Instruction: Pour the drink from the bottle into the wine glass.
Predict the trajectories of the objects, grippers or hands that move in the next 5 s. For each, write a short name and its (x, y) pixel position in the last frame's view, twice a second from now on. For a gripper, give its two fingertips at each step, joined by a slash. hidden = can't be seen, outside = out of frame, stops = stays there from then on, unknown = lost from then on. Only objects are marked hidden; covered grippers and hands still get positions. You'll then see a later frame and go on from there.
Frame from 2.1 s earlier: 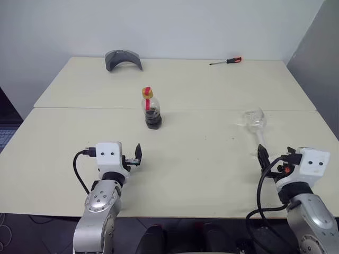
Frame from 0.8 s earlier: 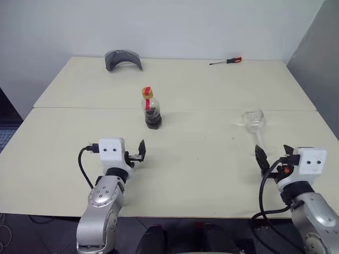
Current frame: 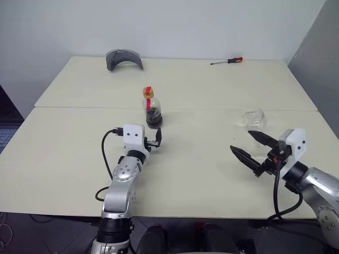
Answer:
plastic bottle with dark drink: (152, 109) (152, 109) (152, 109) (152, 109) (152, 109) (155, 107) (169, 102) (180, 106) (189, 110) (193, 110) (190, 110)
yellow bottle cap with red tape: (148, 92) (148, 92) (148, 92) (148, 92) (149, 91) (151, 90) (165, 84) (179, 88) (191, 91) (195, 91) (192, 89)
left gripper: (136, 128)/(160, 127) (141, 122)/(164, 122) (144, 114)/(166, 115) (145, 109)/(167, 110) (147, 105)/(167, 105) (149, 103)/(165, 103) (163, 98)/(179, 101) (176, 102)/(191, 107) (186, 105)/(201, 111) (190, 105)/(204, 111) (189, 105)/(201, 112)
right gripper: (230, 146)/(247, 131) (230, 139)/(248, 125) (225, 148)/(240, 130) (223, 152)/(237, 132) (224, 153)/(238, 134) (221, 145)/(236, 126) (199, 117)/(216, 101) (190, 105)/(207, 93) (183, 95)/(199, 86) (184, 92)/(194, 86) (181, 91)/(191, 84)

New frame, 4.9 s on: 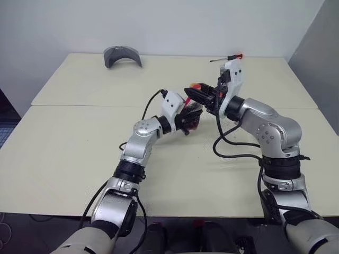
plastic bottle with dark drink: (192, 108) (180, 117) (192, 128) (188, 115) (190, 108) (190, 108) (181, 121) (177, 117) (176, 109) (178, 104) (180, 104)
yellow bottle cap with red tape: (195, 88) (179, 94) (194, 104) (188, 93) (190, 87) (190, 87) (179, 96) (174, 92) (174, 85) (177, 81) (179, 81)
left gripper: (190, 104)/(203, 110) (184, 112)/(193, 121) (199, 124)/(206, 134) (192, 110)/(202, 118) (190, 105)/(202, 112) (191, 105)/(202, 112) (188, 116)/(197, 126) (183, 112)/(192, 122) (179, 104)/(190, 112) (179, 101)/(191, 107) (180, 100)/(192, 107)
right gripper: (184, 89)/(194, 83) (171, 99)/(179, 88) (162, 104)/(166, 84) (181, 97)/(194, 81) (175, 95)/(191, 79) (179, 86)/(186, 80) (169, 101)/(170, 91) (167, 99)/(172, 86) (174, 92)/(186, 75) (163, 85)/(183, 69) (167, 79)/(178, 70)

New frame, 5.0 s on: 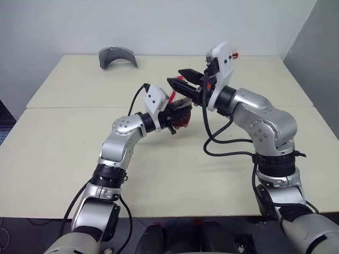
plastic bottle with dark drink: (180, 104) (177, 105) (172, 125) (172, 125) (175, 113) (177, 101) (178, 101) (177, 100) stops
yellow bottle cap with red tape: (179, 81) (176, 81) (169, 98) (169, 99) (172, 89) (175, 78) (175, 78) (174, 77) stops
left gripper: (180, 100)/(192, 107) (179, 101)/(191, 108) (179, 119)/(188, 129) (179, 119)/(188, 129) (179, 108)/(189, 116) (179, 97)/(191, 104) stops
right gripper: (167, 79)/(178, 70) (164, 80)/(169, 72) (160, 102)/(158, 92) (190, 104)/(192, 85) (179, 89)/(189, 72) (167, 74)/(185, 59) (168, 76)/(185, 60) (182, 79)/(199, 63) (193, 82)/(210, 68) (176, 87)/(190, 72) (162, 80)/(177, 66)

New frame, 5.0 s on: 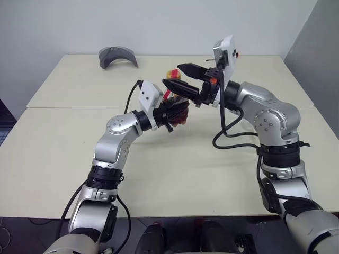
plastic bottle with dark drink: (175, 99) (175, 99) (173, 114) (172, 128) (173, 137) (172, 131) (164, 125) (135, 109) (121, 110) (108, 111) (107, 112)
yellow bottle cap with red tape: (173, 75) (173, 75) (198, 99) (222, 124) (236, 139) (231, 139) (230, 139) (230, 139) hidden hidden hidden
left gripper: (176, 95)/(189, 102) (176, 96)/(189, 103) (175, 108)/(187, 116) (174, 121)/(186, 130) (176, 129)/(187, 138) (173, 122)/(186, 131) (163, 117)/(177, 124) (128, 104)/(145, 107) (116, 106)/(135, 108) (104, 109)/(124, 109) (127, 119)/(148, 127)
right gripper: (162, 80)/(177, 66) (164, 74)/(170, 67) (189, 98)/(196, 92) (214, 122)/(221, 118) (229, 135)/(237, 133) (227, 133)/(239, 131) (218, 129)/(237, 121) (192, 138)/(204, 112) (184, 136)/(195, 111) (176, 134)/(186, 110) (198, 129)/(211, 109)

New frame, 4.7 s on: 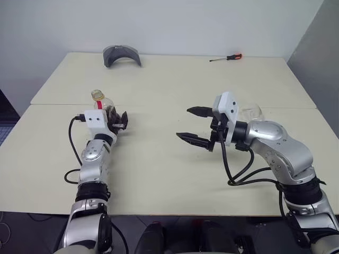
clear wine glass: (257, 130) (257, 130) (257, 130) (257, 130) (257, 130) (257, 130) (249, 127) (215, 106) (181, 89) (177, 102) (178, 108)
left gripper: (101, 110)/(126, 111) (145, 125)/(162, 138) (172, 133)/(183, 155) (174, 132)/(181, 155) (173, 134)/(181, 156) (174, 136)/(181, 158) (173, 139)/(181, 162) (160, 143)/(173, 161) (130, 145)/(152, 155) (120, 144)/(145, 153) (121, 139)/(146, 148)
right gripper: (176, 134)/(186, 110) (213, 126)/(227, 108) (245, 123)/(260, 112) (256, 128)/(271, 122) (248, 133)/(263, 125) (245, 135)/(256, 128) (245, 131)/(248, 128) (213, 115)/(216, 112) (176, 98)/(181, 97) (173, 109)/(179, 108) (174, 115)/(180, 113)

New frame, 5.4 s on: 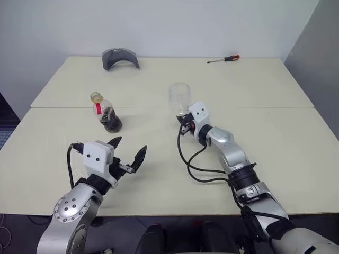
plastic bottle with dark drink: (107, 112) (107, 112) (107, 112) (107, 112) (107, 112) (107, 112) (107, 112) (107, 112) (108, 112) (116, 105) (137, 71)
left gripper: (122, 136)/(147, 145) (122, 136)/(147, 145) (122, 135)/(147, 143) (121, 135)/(145, 142) (100, 127)/(128, 129) (90, 121)/(118, 122) (92, 114)/(118, 115) (97, 110)/(122, 110) (102, 105)/(125, 104) (108, 100)/(124, 100) (133, 68)/(148, 71)
right gripper: (176, 116)/(182, 114) (172, 114)/(182, 109) (171, 120)/(186, 110) (184, 132)/(199, 118) (198, 145)/(211, 125) (193, 147)/(206, 124) (194, 143)/(207, 121) (195, 138)/(209, 118) (196, 133)/(211, 114) (196, 129)/(212, 111) (191, 107)/(206, 89)

